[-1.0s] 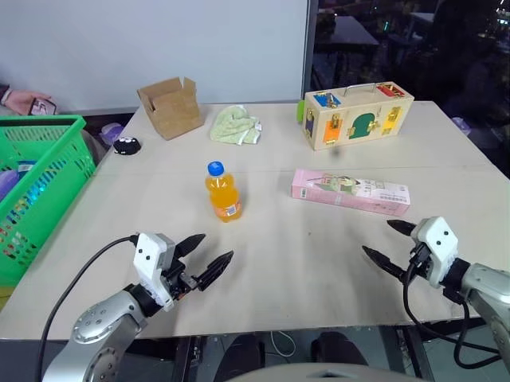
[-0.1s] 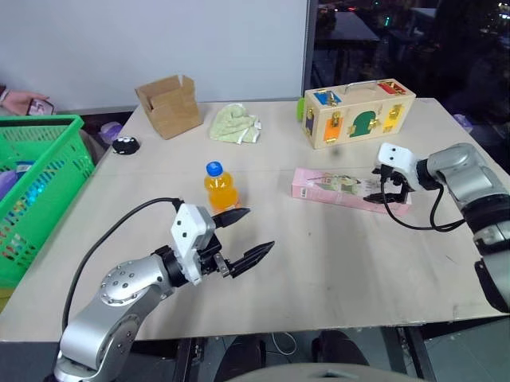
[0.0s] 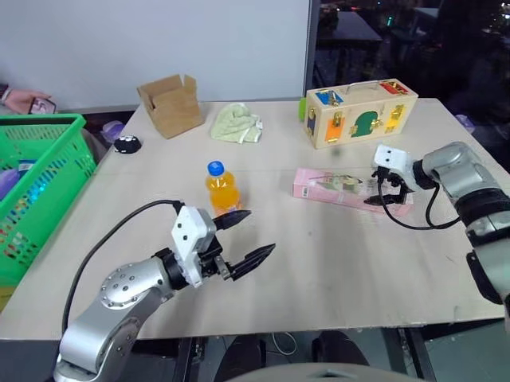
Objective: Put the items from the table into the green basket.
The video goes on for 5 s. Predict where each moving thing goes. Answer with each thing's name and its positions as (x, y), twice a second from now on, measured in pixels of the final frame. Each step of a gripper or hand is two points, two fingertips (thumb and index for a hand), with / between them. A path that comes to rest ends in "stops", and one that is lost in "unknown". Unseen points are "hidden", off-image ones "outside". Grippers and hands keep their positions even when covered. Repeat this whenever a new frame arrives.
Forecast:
long pink box: (353, 192) (363, 189) (346, 192) (292, 202) (253, 175) (155, 110) (36, 78) hidden hidden hidden hidden
orange drink bottle with blue cap: (223, 193) (229, 190) (229, 190) (222, 193) (222, 193) (225, 192) (237, 188) (237, 188) (234, 188) stops
left gripper: (252, 212)/(276, 244) (261, 208)/(287, 239) (271, 204)/(299, 228) (279, 201)/(311, 213) (250, 175)/(288, 177) (163, 121)/(197, 123) (16, 80)/(37, 106) outside outside outside (139, 189)/(167, 205)
right gripper: (371, 175)/(363, 201) (376, 178)/(370, 204) (362, 192)/(354, 218) (319, 218)/(304, 244) (307, 205)/(294, 239) (291, 164)/(280, 208) (272, 142)/(261, 191) (254, 144)/(246, 198) (255, 145)/(247, 200) (264, 149)/(255, 203) (297, 163)/(285, 207)
human hand: (52, 95)/(39, 111) (63, 94)/(50, 108) (62, 94)/(50, 109) (49, 97)/(37, 112) (48, 97)/(36, 112) (49, 95)/(37, 111) outside (72, 80)/(60, 93) (67, 81)/(55, 95) (66, 84)/(54, 97) (65, 89)/(53, 103)

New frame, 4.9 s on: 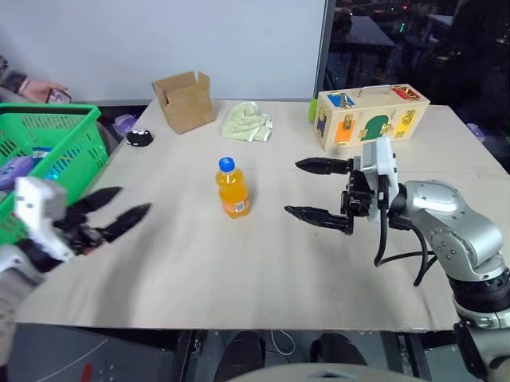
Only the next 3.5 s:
long pink box: hidden hidden hidden hidden (35, 150) (32, 147) (26, 158) (33, 166)
orange drink bottle with blue cap: (233, 189) (226, 190) (222, 191) (101, 171) hidden (5, 137) (12, 189) (24, 223)
left gripper: (123, 188)/(151, 204) (204, 193)/(227, 210) (211, 189)/(237, 200) (105, 161)/(130, 166) outside (6, 118)/(23, 122) outside (0, 127)/(8, 123)
right gripper: (295, 163)/(284, 208) (305, 164)/(292, 206) (306, 162)/(290, 204) (283, 158)/(270, 204) (261, 159)/(254, 207) (263, 160)/(255, 208) (273, 159)/(261, 206) (278, 160)/(266, 205)
human hand: (68, 88)/(55, 102) (55, 92)/(43, 107) (45, 95)/(32, 109) (51, 91)/(38, 105) (106, 74)/(93, 87) (120, 67)/(107, 79) (81, 74)/(67, 88) (69, 78)/(56, 92)

